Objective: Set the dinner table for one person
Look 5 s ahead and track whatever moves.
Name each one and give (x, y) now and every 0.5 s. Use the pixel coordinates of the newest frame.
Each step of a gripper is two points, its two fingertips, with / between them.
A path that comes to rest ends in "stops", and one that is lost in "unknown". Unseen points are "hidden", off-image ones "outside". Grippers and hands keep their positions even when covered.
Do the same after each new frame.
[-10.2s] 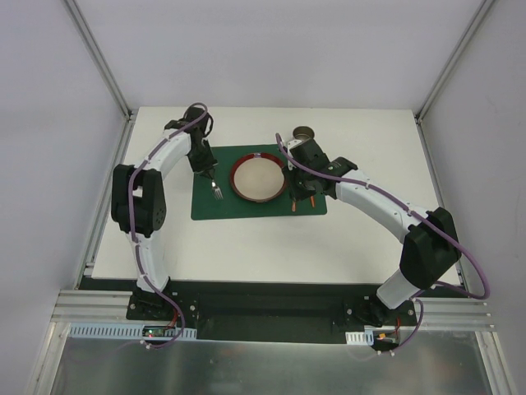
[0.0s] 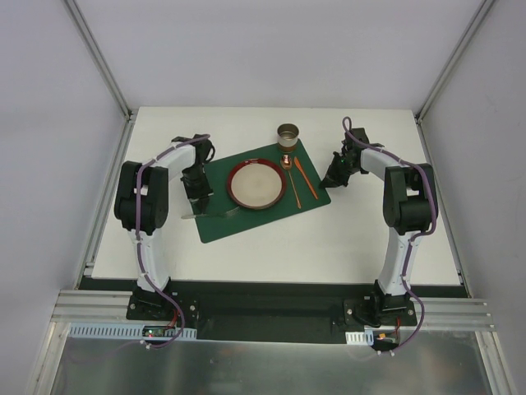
silver fork: (211, 215) (212, 228) stops
robot's left gripper: (202, 212)/(203, 212) (206, 227)/(207, 227) (212, 230)/(215, 230) (206, 226)/(211, 226) (204, 228)/(211, 228) (209, 233)/(216, 233) (211, 231)/(221, 232) (208, 232)/(220, 234) (205, 227)/(217, 227) (205, 232)/(217, 232) (206, 233)/(217, 233)

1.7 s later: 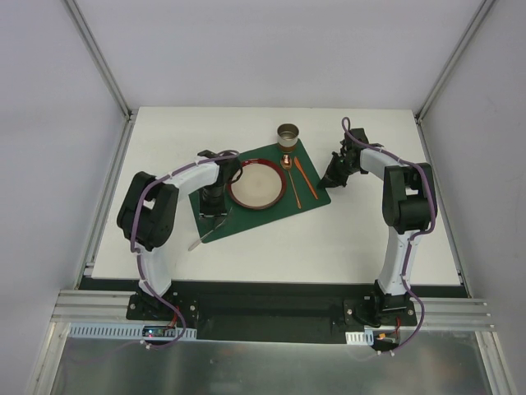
robot's left gripper: (204, 227)/(211, 227) (204, 230)/(212, 231) (212, 234)/(219, 234) (208, 232)/(220, 234) (206, 230)/(218, 230) (206, 228)/(217, 228) (206, 233)/(217, 233) (206, 232)/(217, 232) (212, 236)/(213, 236) (214, 230)/(215, 230) (216, 210)/(217, 210)

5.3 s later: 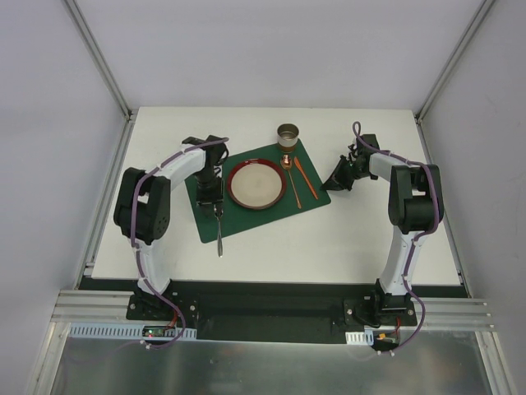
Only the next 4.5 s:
silver fork: (219, 230) (219, 230) (219, 230) (219, 230) (218, 217) (216, 206) (213, 203) stops
robot's left gripper: (210, 217)/(219, 217) (214, 222)/(218, 222) (217, 225)/(221, 225) (220, 227)/(221, 227) (218, 217)/(220, 217) (214, 191)/(215, 190) (211, 192)/(212, 192) (208, 199)/(209, 199) (205, 200)/(212, 199) (212, 186)/(219, 185)
robot's right gripper: (322, 188)/(322, 188) (322, 188)/(322, 188) (323, 188)/(323, 188) (323, 188)/(323, 188) (323, 188)/(323, 188) (323, 188)/(323, 188) (323, 188)/(323, 188) (323, 188)/(323, 188) (323, 188)/(323, 188) (324, 173)/(325, 173)

